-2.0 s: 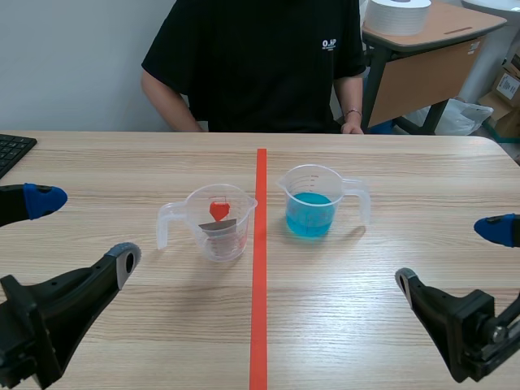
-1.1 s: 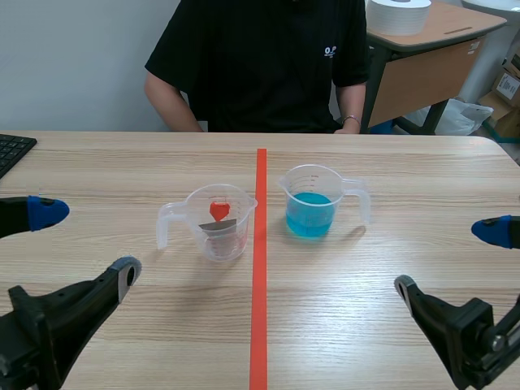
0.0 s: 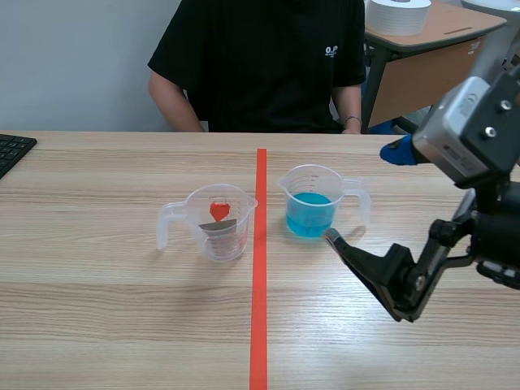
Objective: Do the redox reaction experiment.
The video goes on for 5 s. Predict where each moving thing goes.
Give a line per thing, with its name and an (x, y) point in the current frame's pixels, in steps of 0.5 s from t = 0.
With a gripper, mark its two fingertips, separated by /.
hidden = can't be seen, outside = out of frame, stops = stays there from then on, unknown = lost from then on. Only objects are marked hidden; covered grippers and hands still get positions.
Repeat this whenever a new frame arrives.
metal plate with red clip: (219, 227) (219, 227) (219, 227) (220, 227) (221, 223) (228, 212) (226, 192) (238, 150) (269, 106) (327, 93) (337, 99)
robot's right gripper: (325, 228)/(379, 154) (248, 241)/(288, 166) (196, 254)/(226, 174) (205, 222)/(221, 182) (215, 201)/(216, 199) (227, 176)/(228, 174) (224, 140)/(225, 138) (214, 85)/(216, 84) (272, 17)/(273, 15) outside (355, 5)/(356, 4)

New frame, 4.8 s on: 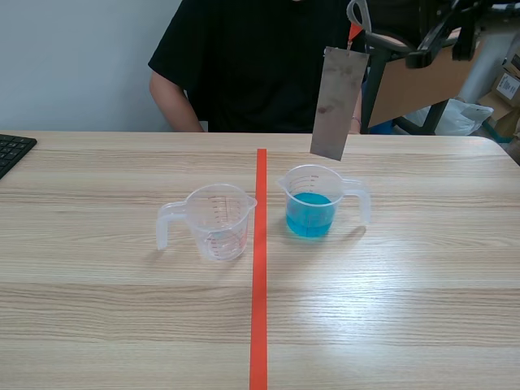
robot's left gripper: outside outside outside outside (120, 191)/(120, 191) (233, 159)/(233, 159) (267, 158)/(267, 158) (295, 155)/(295, 155) (287, 149)/(287, 149) stops

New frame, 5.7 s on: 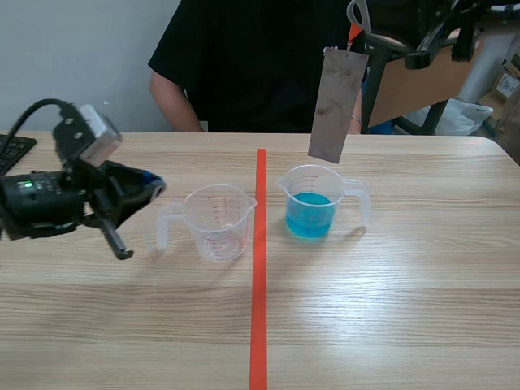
metal plate with red clip: (336, 100) (336, 105) (328, 129) (319, 159) (315, 171) (316, 170) (317, 168) (318, 161) (318, 129) (331, 101) (337, 92)
robot's left gripper: (155, 184)/(155, 184) outside outside outside outside outside outside outside outside outside outside
robot's right gripper: (354, 4)/(355, 3) (354, 16)/(356, 14) (343, 54)/(344, 53) (328, 104)/(329, 103) (323, 116)/(324, 115) (323, 116)/(324, 115) (323, 116)/(324, 115) (328, 98)/(330, 97) (333, 45)/(334, 44) (344, 9)/(346, 8) outside

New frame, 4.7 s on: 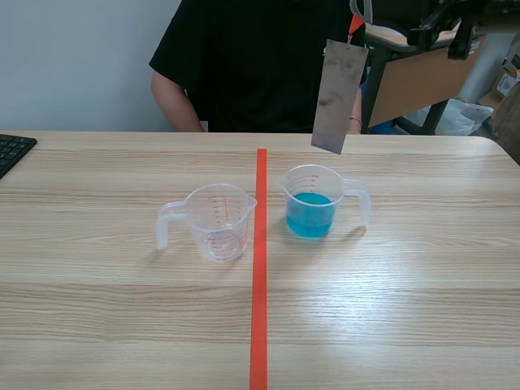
metal plate with red clip: (339, 91) (336, 93) (335, 97) (335, 98) (335, 99) stops
robot's left gripper: outside (15, 222)/(15, 222) (131, 174)/(131, 174) (203, 155)/(203, 155) (252, 153)/(252, 153) (266, 162)/(266, 162) (289, 153)/(289, 153) (291, 151)/(291, 151) (291, 151)/(291, 151) (277, 149)/(277, 149) (166, 181)/(166, 181)

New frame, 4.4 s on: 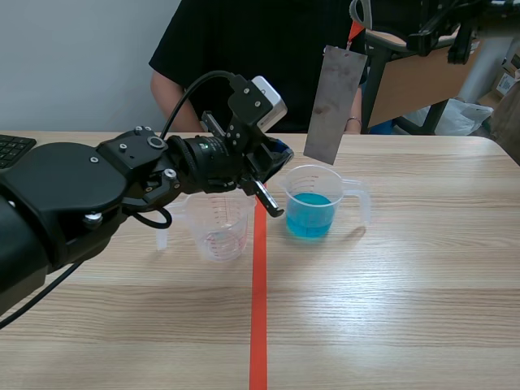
metal plate with red clip: (335, 99) (335, 102) (333, 109) (325, 133) (317, 156) (310, 175) (310, 174) (309, 173) (310, 172) (315, 160) (314, 129)
robot's left gripper: (287, 151)/(287, 151) (193, 176)/(193, 176) (35, 250)/(35, 250) outside outside outside stops
robot's right gripper: (357, 1)/(358, 0) (357, 1)/(358, 0) (358, 8)/(359, 8) (357, 28)/(359, 27) (333, 77)/(334, 76) (314, 121)/(315, 120) (312, 121)/(313, 120) (312, 121)/(313, 120) (312, 121)/(313, 120) (322, 99)/(323, 98) (323, 55)/(324, 54)

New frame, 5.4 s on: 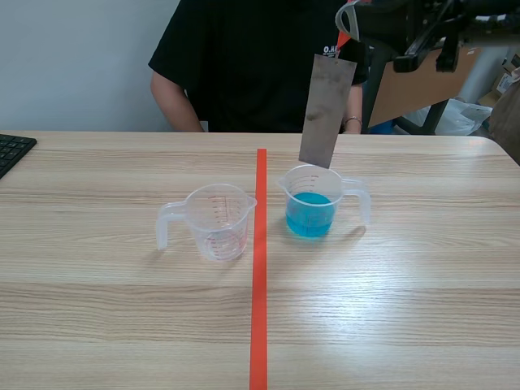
robot's left gripper: outside outside outside outside (91, 199)/(91, 199) (211, 177)/(211, 177) (247, 172)/(247, 172) (267, 161)/(267, 161) (279, 158)/(279, 158) (283, 155)/(283, 155) (284, 155)/(284, 155)

